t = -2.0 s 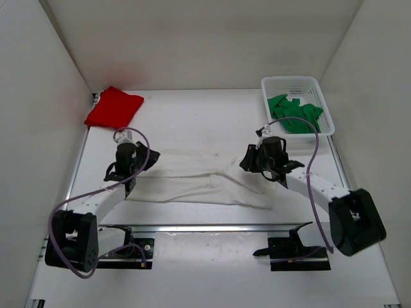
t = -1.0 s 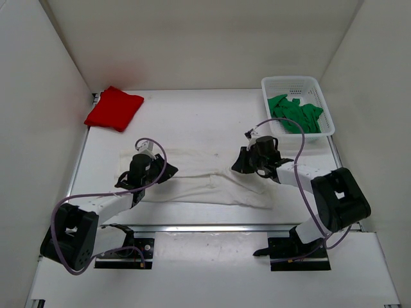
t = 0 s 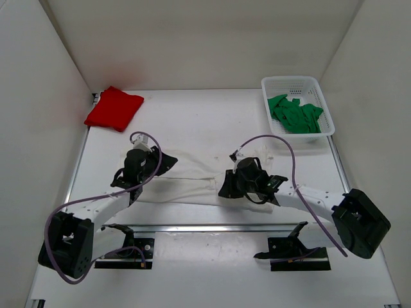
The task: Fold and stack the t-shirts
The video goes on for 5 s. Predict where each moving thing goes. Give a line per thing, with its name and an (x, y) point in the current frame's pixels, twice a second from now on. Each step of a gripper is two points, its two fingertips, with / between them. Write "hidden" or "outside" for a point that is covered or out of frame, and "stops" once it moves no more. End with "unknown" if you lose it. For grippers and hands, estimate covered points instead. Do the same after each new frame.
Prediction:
white t-shirt: (197, 178) (198, 179) (197, 179) (198, 179) (197, 177) (190, 165) (185, 158) (181, 158) (178, 151) (175, 144) (176, 145)
robot's left gripper: (174, 160)/(177, 159) (175, 158)/(177, 157) (150, 156)/(150, 154) (132, 153)/(133, 151) (169, 147)/(171, 146) (165, 155)/(168, 153) (171, 158)/(174, 157) (180, 161)/(183, 160) (179, 161)/(182, 160) (171, 152)/(176, 150) (165, 153)/(170, 152)
robot's right gripper: (219, 194)/(221, 194) (242, 173)/(243, 173) (263, 164)/(265, 165) (261, 164)/(266, 166) (232, 159)/(234, 159) (197, 118)/(199, 118) (219, 114)/(220, 114) (247, 175)/(249, 175) (229, 127)/(230, 127) (214, 143)/(219, 143) (184, 168)/(186, 168)

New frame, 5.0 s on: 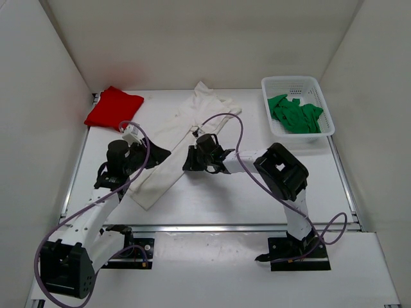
white t-shirt: (176, 144) (213, 154) (216, 155) (216, 155) (215, 165) (216, 148) (216, 143) (216, 139) (216, 139) (209, 155) (209, 157)
robot's left gripper: (165, 153)/(170, 152) (179, 170)/(185, 170) (179, 203)/(187, 203) (189, 209)/(191, 210) (185, 221)/(185, 221) (185, 167)/(185, 167) (190, 141)/(190, 141) (187, 136)/(192, 133) (198, 162)/(199, 161) (190, 187)/(194, 186) (177, 195)/(185, 194)
robot's right gripper: (184, 168)/(186, 168) (236, 165)/(241, 167) (243, 199)/(250, 200) (244, 215)/(246, 216) (239, 230)/(240, 230) (250, 168)/(251, 168) (245, 142)/(246, 142) (243, 136)/(248, 138) (223, 150)/(224, 150) (232, 185)/(234, 185) (244, 191)/(252, 192)

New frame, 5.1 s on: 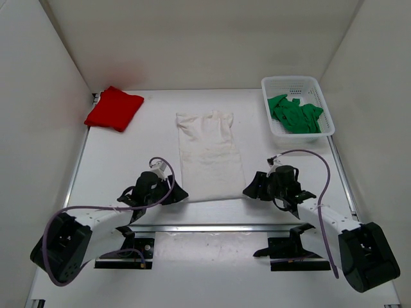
white t-shirt: (209, 157) (208, 160) (206, 160) (204, 145) (202, 142) (202, 142) (202, 141) (201, 141) (200, 141) (200, 141) (207, 137)
robot's left gripper: (179, 196)/(187, 195) (188, 201)/(188, 201) (180, 184)/(180, 184) (178, 127)/(178, 127) (165, 120)/(171, 115) (188, 129)/(192, 127) (175, 125)/(180, 121) (187, 144)/(192, 141) (178, 161)/(184, 157) (162, 156)/(172, 150) (188, 137)/(188, 137)
robot's right gripper: (244, 192)/(251, 193) (243, 196)/(244, 196) (240, 181)/(241, 181) (231, 120)/(232, 120) (225, 116)/(231, 118) (216, 136)/(217, 136) (222, 150)/(223, 150) (221, 149)/(223, 149) (223, 157)/(226, 158) (224, 165)/(228, 165) (225, 166)/(230, 166)

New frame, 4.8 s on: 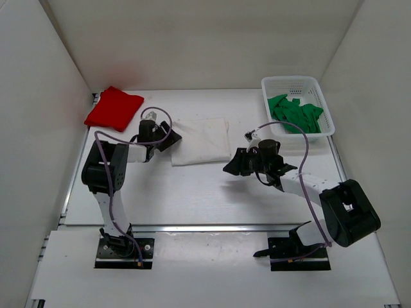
white t-shirt: (200, 141) (217, 130) (172, 123) (126, 116) (114, 114) stops
green t-shirt: (295, 115) (295, 115) (295, 115) (295, 115) (295, 115) (295, 115) (295, 115) (292, 114) (259, 97) (218, 118) (206, 146)
robot's left gripper: (173, 143)/(181, 138) (201, 118)/(201, 118) (120, 92)/(123, 88) (104, 128)/(108, 113) (180, 124)/(184, 122) (207, 184)/(213, 185) (205, 188)/(211, 190) (207, 188)/(213, 189) (196, 166)/(202, 165) (159, 149)/(164, 146) (163, 161)/(171, 158)
robot's right gripper: (223, 168)/(228, 168) (229, 162)/(233, 162) (227, 166)/(231, 166) (221, 171)/(227, 171) (240, 122)/(241, 122) (299, 114)/(308, 118) (303, 114)/(314, 119) (305, 117)/(307, 118) (285, 64)/(287, 64) (239, 73)/(241, 72) (237, 129)/(241, 130)

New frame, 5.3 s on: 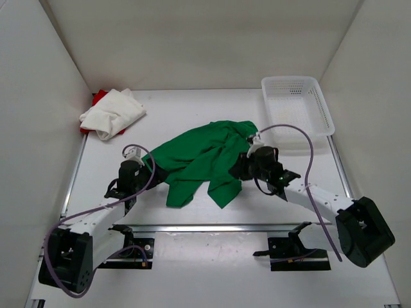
green t-shirt: (203, 158) (207, 158) (199, 159) (187, 162) (188, 167) (197, 136) (196, 137) (197, 137) (197, 137) (194, 136) (189, 139)
robot's left gripper: (158, 177)/(168, 172) (164, 167)/(175, 161) (171, 151)/(171, 151) (145, 134)/(145, 134) (150, 136)/(150, 136) (146, 135)/(159, 126) (146, 166)/(149, 163) (140, 174)/(147, 166) (146, 171)/(149, 167) (140, 163)/(140, 163) (133, 155)/(133, 155)
robot's right gripper: (229, 170)/(233, 169) (233, 179)/(245, 179) (241, 164)/(243, 164) (245, 150)/(246, 150) (249, 140)/(251, 140) (242, 116)/(243, 116) (252, 112)/(253, 112) (254, 110)/(255, 111) (249, 110)/(250, 110) (248, 119)/(249, 119) (228, 120)/(229, 120)

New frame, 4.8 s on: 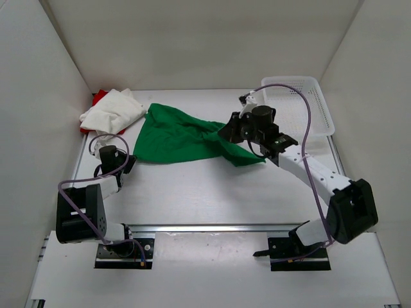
green t-shirt: (189, 137) (189, 142) (189, 144) (191, 144) (191, 144) (193, 145) (193, 145) (195, 148) stops
robot's left gripper: (135, 157)/(135, 157) (133, 151)/(133, 151) (140, 153)/(140, 153) (143, 155)/(143, 155) (144, 157)/(144, 157) (149, 160)/(149, 160) (148, 160)/(148, 160) (149, 162)/(149, 162) (155, 166)/(155, 166) (155, 168)/(155, 168) (158, 167)/(158, 167)
robot's right gripper: (219, 131)/(221, 131) (252, 131)/(253, 132) (244, 140)/(252, 140) (206, 179)/(214, 175) (210, 177)/(211, 176) (227, 184)/(232, 182) (200, 178)/(204, 176) (233, 194)/(237, 192) (232, 192)/(241, 191) (229, 188)/(234, 187) (237, 187)/(239, 187)

